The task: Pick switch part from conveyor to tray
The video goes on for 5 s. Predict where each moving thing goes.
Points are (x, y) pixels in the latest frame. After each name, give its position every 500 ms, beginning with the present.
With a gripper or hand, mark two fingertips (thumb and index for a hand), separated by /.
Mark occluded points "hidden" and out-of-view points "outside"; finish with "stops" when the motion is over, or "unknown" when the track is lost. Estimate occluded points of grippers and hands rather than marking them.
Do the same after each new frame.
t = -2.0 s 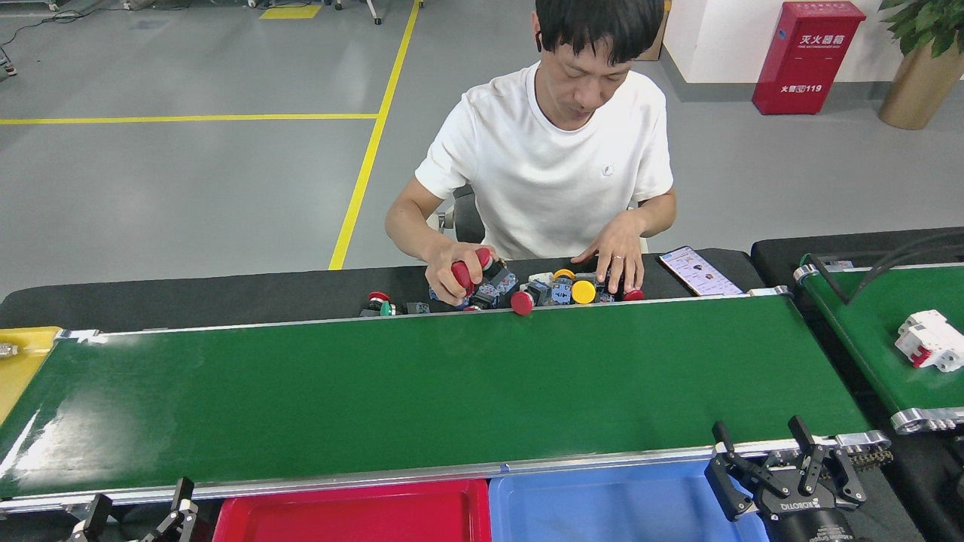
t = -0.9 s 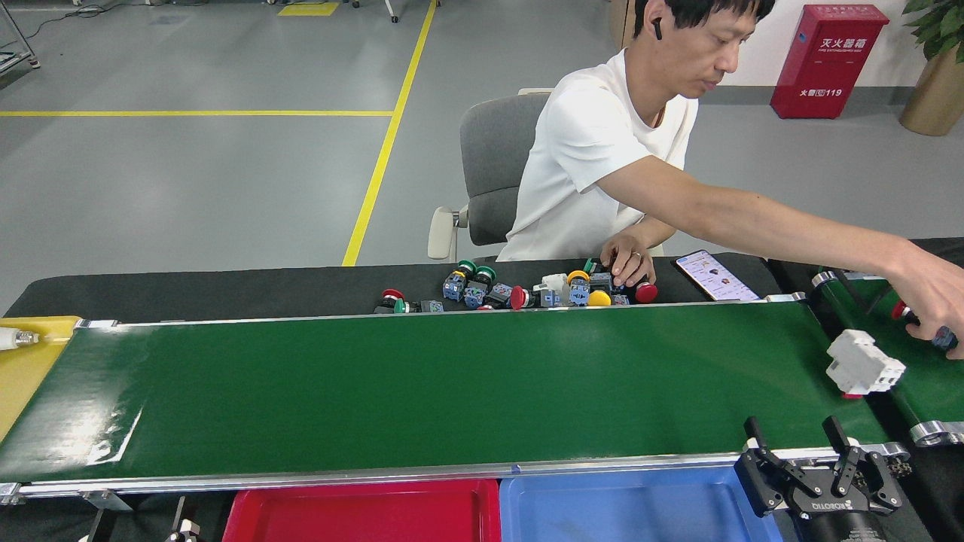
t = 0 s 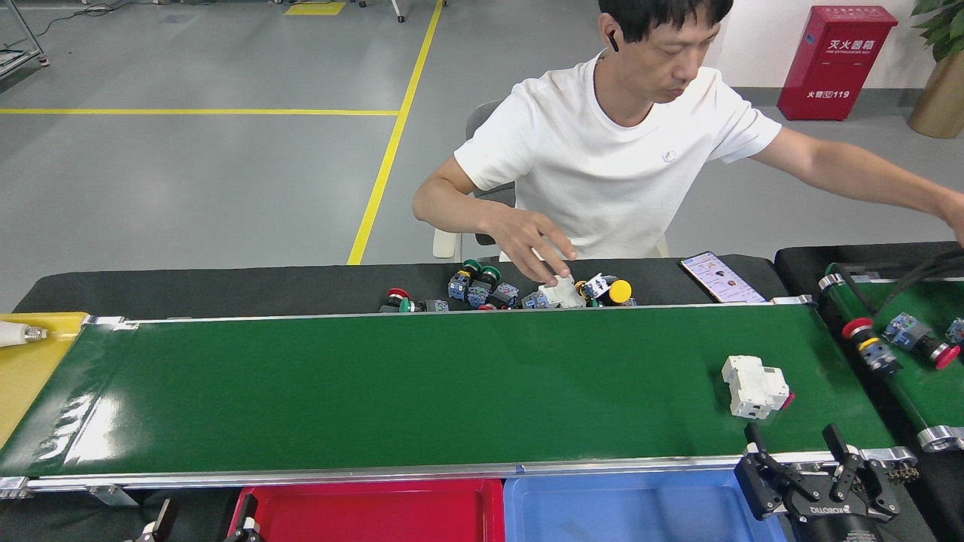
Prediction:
white circuit breaker: (756, 387) (728, 390) (694, 375) (650, 452) (675, 518) (692, 538) (707, 539) (701, 539) (706, 539) stops
red push-button switch: (869, 346) (826, 369) (795, 372) (763, 373) (732, 373) (695, 373) (667, 376) (634, 373) (595, 360) (560, 355) (533, 355)
red push-button switch: (920, 340) (889, 357) (838, 384) (805, 387) (773, 388) (734, 388) (706, 391) (672, 391) (634, 388) (595, 438) (477, 514)
red push-button switch: (956, 331) (949, 347) (932, 354) (857, 373) (813, 379) (776, 379) (748, 382) (717, 380) (685, 372) (651, 369) (623, 369)
green push-button switch: hidden hidden (956, 337) (933, 341) (907, 343) (861, 355) (843, 384) (810, 385) (776, 385) (741, 385) (712, 387)
red push-button switch: hidden hidden hidden (953, 318) (943, 322) (927, 329) (926, 346) (899, 357) (837, 373) (791, 379) (763, 381)
white circuit breaker: (562, 292) (572, 294) (580, 295) (765, 269) hidden hidden (956, 331) (943, 338) (932, 347) (916, 352) (877, 362)
green push-button switch: (605, 303) (613, 304) (616, 303) (620, 303) (624, 303) (626, 303) (622, 300) (624, 298) (636, 286) hidden hidden
yellow push-button switch: (592, 292) (598, 292) (607, 289) (615, 284) (619, 283) (626, 284) (628, 273) (631, 272) (644, 261) (823, 282) hidden
yellow push-button switch: (608, 289) (618, 290) (631, 291) (633, 288) (636, 286) (641, 288) (645, 283) (648, 281) (658, 271) hidden hidden
green push-button switch: (464, 280) (472, 280) (474, 280) (474, 280) (474, 280) (474, 280) (479, 280) (483, 280) (496, 280) (502, 280) (506, 280)
red push-button switch: (502, 298) (509, 298) (511, 298) (511, 298) (511, 298) (511, 298) (514, 298) (519, 297) (537, 293) (544, 292) (548, 292)
red push-button switch: (393, 301) (403, 300) (405, 300) (405, 300) (405, 300) (405, 300) (410, 300) stops
green push-button switch: (484, 286) (492, 285) (494, 285) (494, 285) (494, 285) (494, 285) (497, 286) (501, 286) (515, 285) (521, 285) (524, 285)
green push-button switch: (423, 307) (432, 306) (434, 306) (434, 306) (434, 306) (434, 306) (440, 306) stops
hand on the left: (575, 254)/(568, 275) (574, 266)/(558, 285) (575, 281)/(569, 305) (756, 240)/(761, 274) outside (726, 275)/(720, 306) (549, 275)/(517, 288) (559, 290)/(524, 306) (553, 283)/(537, 304) (552, 280)/(546, 303) (556, 280)/(551, 304)
hand on the right: outside (637, 256)/(648, 282) (602, 285)/(609, 297) (599, 285)/(614, 296) (607, 289)/(633, 303) (617, 292)/(638, 305) (613, 279)/(629, 293) (616, 285)/(636, 305) (629, 275)/(649, 298) (805, 292)/(825, 298) outside
robot's left gripper: (181, 502)/(253, 500) (188, 483)/(259, 481) (178, 476)/(251, 468) (176, 478)/(249, 470) (176, 488)/(249, 481) (178, 490)/(250, 483) (185, 494)/(257, 487) (185, 493)/(257, 487) (186, 491)/(258, 486) (186, 491)/(258, 486) (253, 468)/(320, 475)
robot's right gripper: (826, 428)/(755, 427) (772, 406)/(710, 397) (718, 380)/(685, 377) (686, 430)/(655, 442) (703, 506)/(678, 531) (764, 505)/(715, 538) (765, 400)/(701, 404) (707, 419)/(646, 421) (649, 374)/(619, 374) (602, 387)/(594, 389) (485, 480)/(432, 533)

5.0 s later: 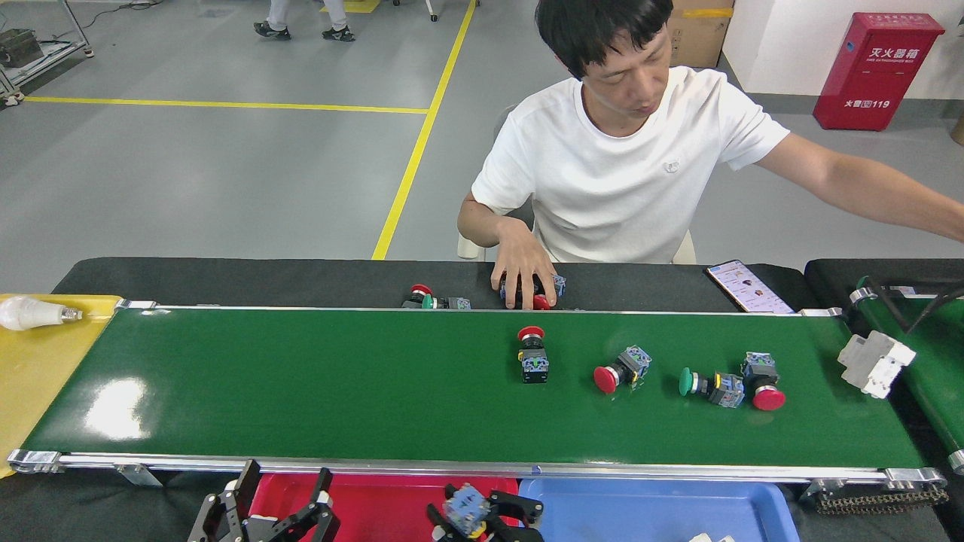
white circuit breaker: (711, 539) (708, 539) (694, 536) (685, 536) (688, 536) (695, 536) (700, 536) (705, 537) (702, 538) hidden hidden
red push-button switch: (532, 355) (496, 354) (449, 355) (414, 355) (401, 360) (394, 415) (386, 508) (393, 521) stops
red push-button switch: (471, 516) hidden hidden hidden hidden hidden (323, 501) stops
red push-button switch: (622, 369) (585, 367) (538, 366) (502, 365) (471, 364) (441, 365) (409, 367) (384, 366) (349, 366) (318, 366) (308, 369)
green push-button switch: (711, 387) (673, 386) (624, 380) (587, 378) (557, 376) (529, 381) (497, 382) (472, 382) (435, 382) (402, 382) (377, 378)
red push-button switch: (762, 381) (724, 378) (675, 372) (637, 370) (611, 368) (596, 401) (546, 484) (425, 535) (416, 539) stops
white circuit breaker: (875, 363) (818, 359) (767, 350) (729, 347) (697, 347) (668, 350) (638, 353) (615, 357) (578, 357) (544, 355) (512, 354)
green push-button switch: hidden hidden (949, 393) (911, 389) (847, 383) (782, 373) (756, 378) (734, 384) (696, 383) (662, 381) (629, 378)
yellow push-button switch: hidden hidden (956, 313) (929, 316) (912, 327) (880, 348) (831, 377) (811, 385) (774, 384) (739, 383) (705, 381)
yellow push-button switch: hidden hidden (961, 330) (947, 331) (926, 324) (911, 329) (892, 348) (846, 386) (807, 386) (773, 385) (739, 383)
green push-button switch: (506, 280) (503, 280) (487, 277) (479, 278) (487, 279) (491, 282) (547, 269) (728, 219) (908, 351) (868, 393) (817, 389)
red push-button switch: (548, 292) (544, 291) (525, 292) (521, 292) (552, 276) (597, 248) hidden hidden (937, 346) (908, 352) (875, 390)
red push-button switch: (548, 304) (545, 304) (542, 301) (538, 299) (568, 281) (613, 253) hidden hidden (949, 333) (931, 337) (918, 346)
red push-button switch: (417, 298) (413, 298) (395, 301) (401, 298) (450, 293) (466, 293) (531, 282) (726, 246) hidden hidden (961, 337)
green push-button switch: (524, 285) (521, 285) (507, 282) (503, 282) (533, 266) (701, 265) (949, 326) (949, 353) hidden hidden hidden
green push-button switch: (446, 304) (443, 304) (427, 306) (424, 290) (479, 278) (508, 280) (566, 261) (740, 197) hidden hidden hidden
hand on the left: (556, 280)/(551, 304) (552, 277)/(547, 301) (508, 248)/(476, 268) (460, 268)/(443, 289) (495, 260)/(489, 283) (517, 277)/(508, 298) (581, 269)/(558, 284) (762, 198)/(747, 231) outside outside (714, 268)/(726, 277)
hand on the right: outside (838, 283)/(869, 297) (560, 293)/(573, 308) (503, 290)/(515, 306) (530, 271)/(541, 289) (691, 266)/(711, 277) (880, 276)/(902, 272) (728, 129)/(732, 108) (747, 133)/(756, 119) (619, 226)/(628, 241) outside
robot's left gripper: (257, 465)/(324, 474) (319, 422)/(384, 445) (372, 390)/(430, 415) (395, 347)/(448, 370) (413, 354)/(417, 355) (387, 382)/(391, 384) (359, 483)/(415, 527) (208, 467)/(278, 473) (203, 457)/(272, 460) (278, 372)/(337, 376) (318, 353)/(320, 354)
robot's right gripper: (480, 480)/(425, 533) (476, 468)/(420, 516) (725, 417)/(661, 420) (695, 406)/(634, 408) (625, 367)/(601, 369) (609, 375)/(605, 376) (560, 483)/(555, 488) (504, 485)/(459, 536) (704, 405)/(645, 413) (694, 412)/(631, 413) (629, 373)/(622, 373)

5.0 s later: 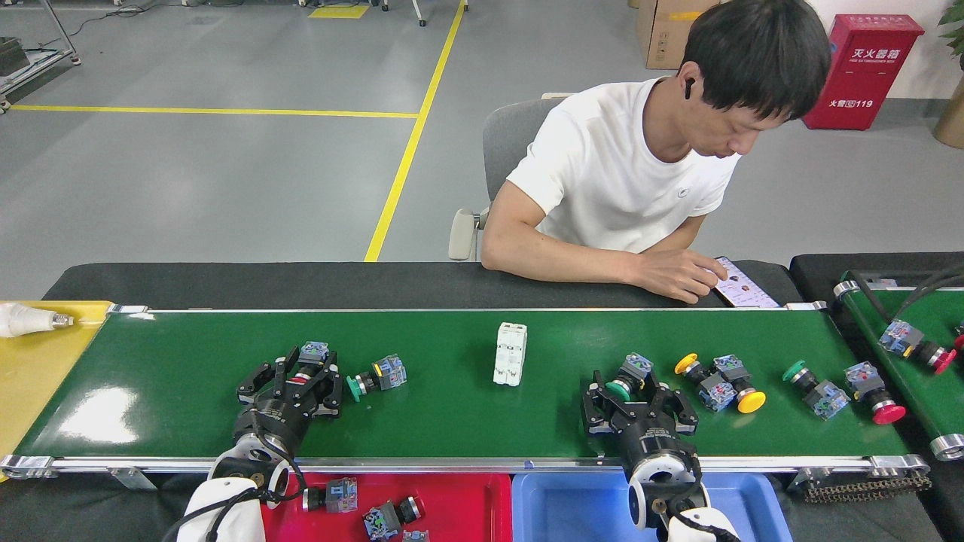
red push-button switch: (392, 518) (392, 518) (392, 509) (383, 499) stops
red push-button switch: (307, 369) (315, 410) (374, 511) (369, 527) stops
green push-button switch: (377, 378) (361, 387) (324, 390) (293, 390) (259, 390) (231, 384) (233, 369) (264, 431) (328, 503) (327, 538) hidden
white circuit breaker: (511, 354) (475, 354) (441, 355) (410, 355) (376, 355) (345, 355) (313, 354) (283, 354) (251, 354) (218, 354) (183, 355)
green push-button switch: (628, 378) (588, 385) (461, 485) (437, 540) (437, 540) (437, 540) (438, 539) (438, 539) hidden hidden hidden
yellow push-button switch: (703, 381) (668, 381) (634, 384) (603, 384) (569, 384) (537, 383) (501, 381) (470, 383) (438, 383) (404, 383) (367, 384)
yellow push-button switch: (738, 382) (703, 382) (670, 385) (638, 385) (604, 385) (571, 384) (535, 384) (504, 384) (472, 385) (437, 384) (400, 385)
green push-button switch: (815, 388) (781, 390) (747, 391) (716, 393) (681, 391) (647, 390) (610, 390) (547, 426) (458, 503) stops
red push-button switch: (874, 391) (843, 393) (809, 396) (778, 397) (742, 396) (707, 393) (664, 378) (635, 378) (602, 379) (568, 379) (531, 379)
red push-button switch: (917, 346) (862, 379) (830, 382) (799, 385) (765, 384) (731, 383) (696, 381) (665, 383) (632, 383) (598, 382) (560, 382)
red push-button switch: (961, 337) (945, 360) (913, 363) (849, 375) (815, 373) (781, 373) (745, 373) (716, 374) (686, 376) (652, 375) (614, 374)
green push-button switch: hidden (949, 330) (933, 340) (916, 346) (877, 348) (838, 341) (801, 337) (775, 341) (746, 341) (713, 340) (677, 340)
green push-button switch: hidden hidden (956, 331) (945, 345) (928, 349) (881, 364) (829, 375) (799, 376) (768, 377) (733, 376) (694, 376)
hand on the left: (714, 268)/(726, 277) (723, 272)/(738, 285) (726, 271)/(742, 290) (751, 264)/(747, 279) (726, 271)/(737, 291) (744, 268)/(741, 281) (728, 271)/(738, 292) (735, 271)/(741, 291) (743, 272)/(745, 288) (742, 274)/(746, 290) (736, 275)/(746, 292)
robot's left gripper: (318, 353)/(320, 354) (325, 400)/(328, 400) (346, 496)/(404, 540) (212, 487)/(280, 498) (178, 448)/(246, 448) (209, 375)/(263, 376) (241, 364)/(243, 364) (273, 445)/(276, 446) (303, 473)/(364, 508) (261, 483)/(327, 506) (289, 416)/(350, 439)
robot's right gripper: (626, 372)/(621, 372) (588, 381)/(586, 381) (515, 457)/(467, 503) (533, 440)/(482, 473) (733, 440)/(668, 441) (712, 408)/(650, 414) (617, 395)/(614, 395) (559, 432)/(556, 434) (501, 475)/(452, 526) (700, 397)/(639, 405) (682, 421)/(619, 429)

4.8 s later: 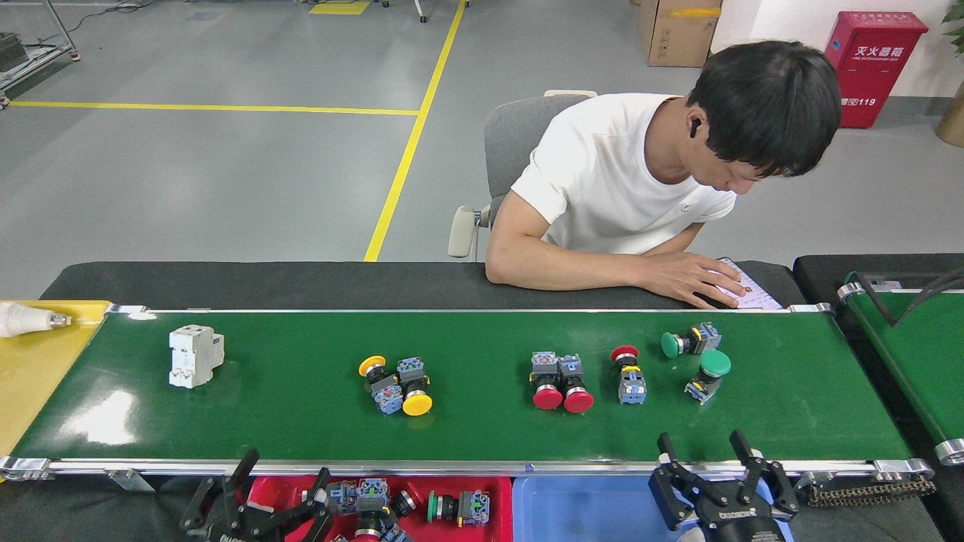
white circuit breaker: (702, 538) (702, 538) (702, 536) (702, 536) (703, 537) (703, 538) (702, 538) (691, 536) stops
red push-button switch: (386, 495) (386, 495) (386, 492) (384, 493) (387, 494) (389, 493) (388, 492) (376, 496) (364, 501) stops
red push-button switch: (328, 497) (328, 497) (328, 493) (326, 496) (328, 497) (328, 498) (326, 500) (315, 503) stops
red push-button switch: (369, 524) (369, 524) (369, 521) (368, 523) (367, 524) (365, 520) (362, 516) (351, 520) (339, 524) stops
white circuit breaker: (196, 355) (160, 355) (137, 353) (104, 355) (77, 353) (46, 366) (15, 381) hidden hidden hidden (2, 400)
yellow push-button switch: (381, 384) (344, 384) (313, 379) (298, 389) (338, 477) (339, 493) (323, 481) (312, 486) (300, 491) stops
yellow push-button switch: (414, 385) (377, 385) (354, 372) (332, 371) (308, 373) (274, 374) (238, 375) (185, 379) (131, 386) (162, 408) (304, 505)
green push-button switch: (458, 506) (458, 506) (458, 501) (457, 503) (460, 504) (460, 505) (459, 506) (449, 507) stops
red push-button switch: (545, 379) (508, 379) (478, 376) (445, 377) (415, 378) (381, 379) (345, 380) (298, 386) (247, 393) (214, 396) (185, 395)
red push-button switch: (574, 382) (537, 382) (504, 379) (472, 380) (442, 382) (408, 382) (371, 383) (324, 388) (274, 395) (238, 398) (212, 398)
red push-button switch: (628, 375) (591, 373) (563, 371) (520, 420) (451, 508) (429, 531) (425, 531) (415, 533) (404, 534) stops
green push-button switch: (690, 340) (656, 339) (624, 336) (595, 337) (568, 340) (537, 340) (503, 340) (458, 342) (410, 343) (378, 346) (354, 346)
green push-button switch: (708, 376) (670, 375) (635, 372) (603, 373) (573, 376) (538, 376) (501, 376) (454, 378) (404, 380) (368, 383) (342, 384)
hand on the left: (738, 275)/(746, 292) (732, 274)/(746, 291) (726, 273)/(741, 291) (726, 273)/(741, 289) (728, 273)/(747, 290) (727, 273)/(747, 294) (724, 274)/(743, 298) (708, 271)/(724, 293) (691, 268)/(705, 289) (689, 267)/(704, 288) (698, 269)/(713, 290)
robot's left gripper: (261, 452)/(326, 471) (305, 402)/(363, 425) (300, 367)/(348, 380) (302, 371)/(303, 371) (349, 471)/(353, 475) (320, 465)/(377, 507) (184, 467)/(252, 474) (160, 375)/(224, 372) (137, 375)/(141, 374) (161, 380)/(164, 380) (334, 493)/(344, 501)
robot's right gripper: (731, 435)/(666, 438) (641, 382)/(582, 389) (568, 375)/(567, 375) (540, 402)/(539, 403) (493, 477)/(443, 528) (678, 399)/(617, 409) (808, 427)/(737, 424) (806, 430)/(736, 427) (795, 433)/(727, 432) (807, 430)/(739, 429) (809, 431)/(742, 431)

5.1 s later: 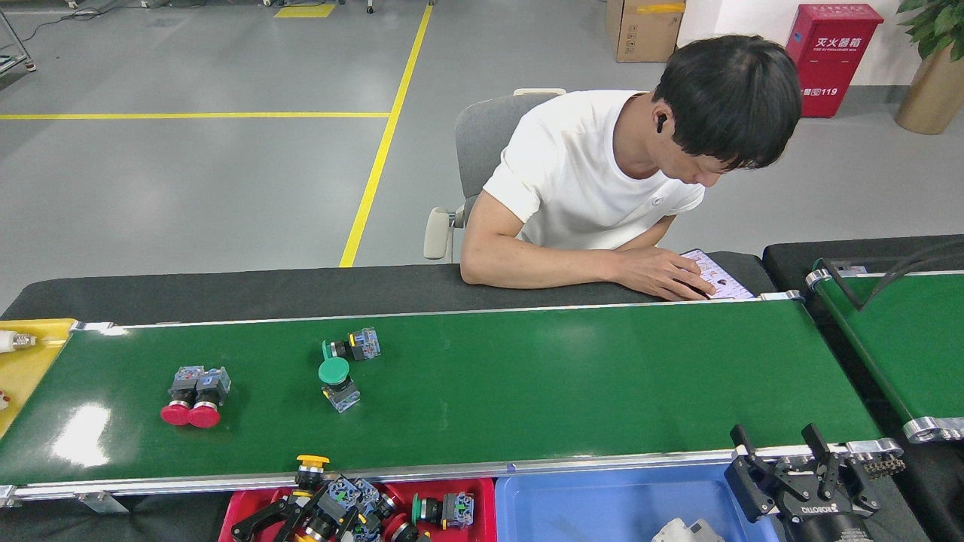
yellow push-button switch: (306, 491) (303, 491) (299, 492) (298, 492) (294, 494) (285, 497) (303, 502) (318, 502) stops
red push-button switch: (182, 394) (148, 396) (117, 397) (81, 400) (40, 406) (9, 411) hidden (3, 400) (3, 400) hidden hidden
red push-button switch: (209, 397) (176, 399) (145, 400) (109, 403) (68, 409) (27, 415) (7, 415) stops
green push-button switch: (351, 346) (319, 349) (289, 350) (255, 352) (218, 356) (180, 360) (153, 359) (133, 355) (96, 351) hidden hidden
green push-button switch: (339, 384) (303, 386) (271, 388) (233, 390) (192, 393) (153, 400) (177, 432) (290, 501) (359, 527) (377, 516) (380, 515)
hand on the left: (699, 269)/(714, 291) (699, 269)/(715, 289) (700, 269)/(715, 290) (700, 269)/(714, 291) (692, 266)/(710, 284) (694, 266)/(705, 282) (517, 258)/(504, 278) (259, 302)/(217, 316) (114, 354)/(76, 372) (24, 407)/(9, 425) (10, 405)/(0, 426)
robot's left gripper: (339, 494)/(353, 506) (313, 487)/(368, 532) (166, 490)/(236, 497) (112, 495)/(185, 493) (141, 416)/(208, 414) (165, 397)/(170, 397) (164, 398)/(168, 399) (354, 494)/(358, 498) (345, 493)/outside (204, 482)/(269, 494) (141, 494)/(212, 495)

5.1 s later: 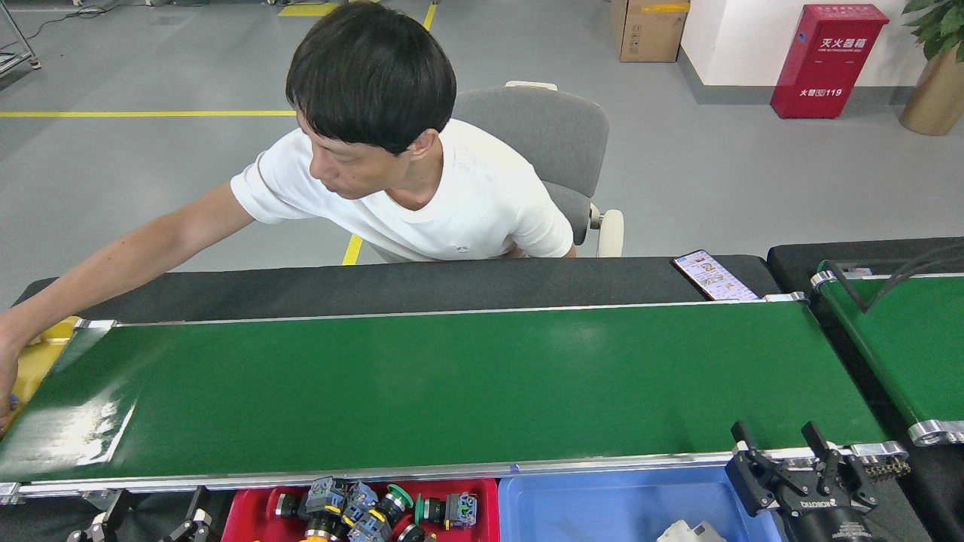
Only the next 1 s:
robot's left gripper: (136, 494)/(208, 493) (148, 504)/(223, 496) outside/(182, 531)
robot's right gripper: (806, 428)/(740, 428) (809, 427)/(739, 430) (816, 467)/(746, 468)

